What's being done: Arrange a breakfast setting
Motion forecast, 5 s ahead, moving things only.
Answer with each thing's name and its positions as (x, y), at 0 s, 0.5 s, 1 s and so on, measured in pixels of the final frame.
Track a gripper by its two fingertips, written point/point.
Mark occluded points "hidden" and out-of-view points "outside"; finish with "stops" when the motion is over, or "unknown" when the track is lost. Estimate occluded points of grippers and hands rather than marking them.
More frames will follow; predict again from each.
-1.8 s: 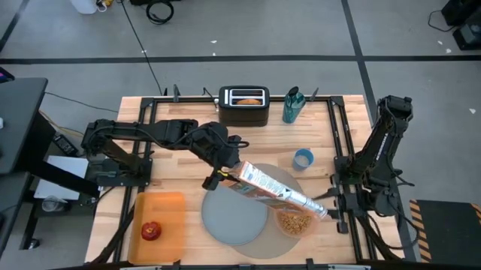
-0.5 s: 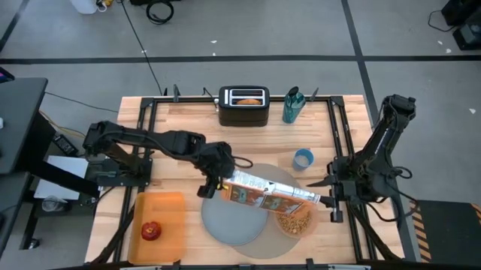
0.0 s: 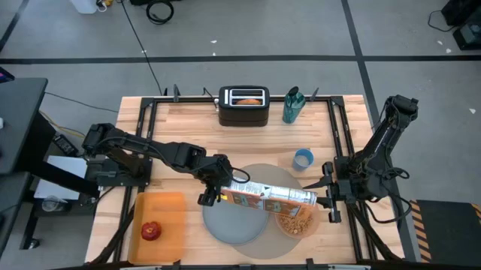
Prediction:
orange cereal box: (268, 198) (259, 197) (264, 196) (263, 195) (263, 197) (263, 197) (263, 196) (263, 194) (262, 193) (262, 192) (263, 188)
robot's left gripper: (227, 181)/(224, 194) (220, 176)/(216, 190) (224, 176)/(221, 190) (226, 175)/(222, 191) (240, 167)/(235, 186) (265, 174)/(260, 192) (271, 170)/(266, 189) (273, 173)/(271, 191) (273, 179)/(270, 196) (273, 182)/(272, 189) (271, 183)/(271, 183)
robot's right gripper: (303, 197)/(302, 189) (303, 198)/(302, 189) (300, 195)/(299, 187) (297, 188)/(297, 188) (297, 189)/(297, 189) (296, 188)/(296, 188) (296, 186)/(296, 186) (296, 185)/(296, 185) (295, 185)/(295, 185) (296, 188)/(296, 186) (309, 191)/(309, 181)

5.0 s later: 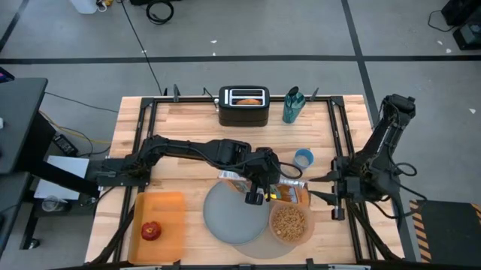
orange cereal box: (263, 188) (278, 178) (266, 168) (250, 149) (219, 124) (198, 108) (187, 106) (176, 101) (163, 98) (156, 96) (153, 94)
robot's left gripper: (271, 183)/(271, 183) (271, 174)/(271, 174) (264, 175)/(264, 175) (231, 146)/(231, 146) (199, 128)/(199, 128) (185, 116)/(185, 116) (175, 113)/(175, 113) (166, 109)/(166, 109) (154, 108)/(154, 108) (149, 106)/(149, 106) (145, 107)/(146, 107)
robot's right gripper: (309, 191)/(309, 181) (316, 190)/(317, 180) (314, 189)/(315, 179) (319, 190)/(320, 180) (309, 183)/(310, 174) (300, 177)/(302, 167) stops

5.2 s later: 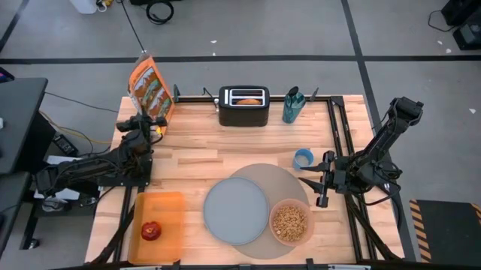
robot's left gripper: (142, 108)/(142, 108) (143, 108)/(144, 108) (145, 111)/(152, 111) (140, 104)/(156, 105) (127, 85)/(146, 88) (161, 88)/(170, 103) (206, 110)/(211, 123) (213, 134)/(215, 145) (213, 141)/(214, 152) (208, 142)/(210, 152) (206, 145)/(208, 154)
robot's right gripper: (299, 178)/(300, 169) (299, 178)/(300, 169) (299, 178)/(300, 169) (299, 178)/(300, 169) (299, 178)/(300, 169) (299, 177)/(301, 168) (291, 161)/(294, 152) (267, 137)/(268, 130) (255, 117)/(257, 111) (248, 102)/(249, 96) (245, 103)/(246, 96)

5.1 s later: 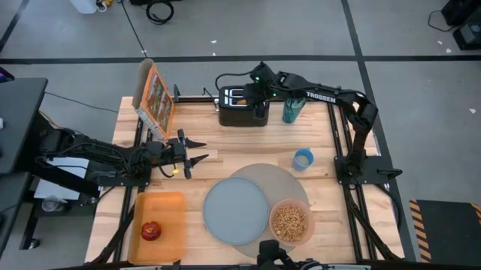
bagel half: (248, 103) (248, 103) (248, 103) (245, 98) (242, 94) (241, 130) (236, 158) (235, 164) stops
robot's right gripper: (246, 104)/(246, 96) (248, 104)/(249, 96) (248, 104)/(249, 99) (247, 100)/(247, 97) (244, 91)/(244, 86) (238, 146)/(236, 142) (242, 162)/(241, 157) (242, 168)/(239, 158) (235, 171)/(231, 162) (246, 172)/(236, 160) (250, 177)/(239, 164)

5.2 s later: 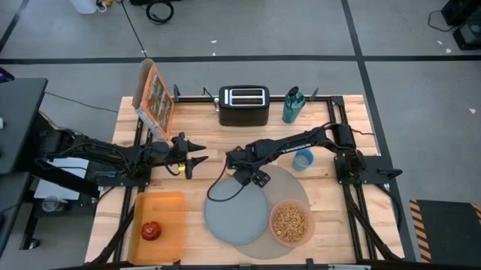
bagel half: (236, 165) (236, 165) (236, 165) (236, 165) (236, 165) (236, 164) (236, 164) hidden hidden hidden (245, 220)
robot's left gripper: (206, 148)/(208, 156) (206, 148)/(208, 156) (206, 148)/(208, 157) (206, 148)/(208, 157) (206, 148)/(208, 157) (206, 151)/(208, 159) (206, 151)/(208, 159) (206, 151)/(208, 159) (207, 150)/(209, 159) (209, 161)/(208, 171) (209, 173)/(205, 183)
robot's right gripper: (251, 179)/(239, 167) (253, 170)/(241, 161) (251, 171)/(239, 166) (251, 171)/(239, 166) (251, 174)/(240, 169) (249, 172)/(240, 167) (248, 165)/(240, 161) (256, 188)/(247, 182) (259, 213)/(250, 206) (257, 219)/(249, 211) (259, 218)/(248, 206)

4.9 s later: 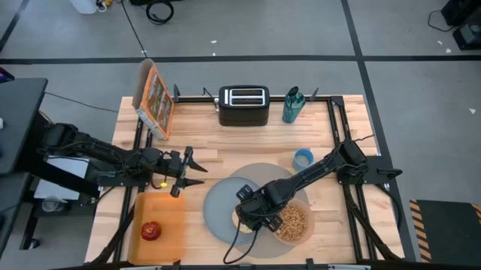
robot's left gripper: (207, 171)/(204, 182) (201, 185)/(198, 195) (184, 196)/(183, 205) (181, 209)/(181, 220) (153, 227)/(160, 235) (146, 230)/(155, 237) (146, 228)/(154, 234) (148, 229)/(152, 232) (149, 231)/(150, 232) (149, 220)/(150, 221) (182, 193)/(183, 194)
robot's right gripper: (259, 219)/(248, 208) (263, 194)/(257, 182) (260, 171)/(259, 158) (253, 158)/(254, 144) (255, 145)/(257, 132) (255, 153)/(255, 139) stops

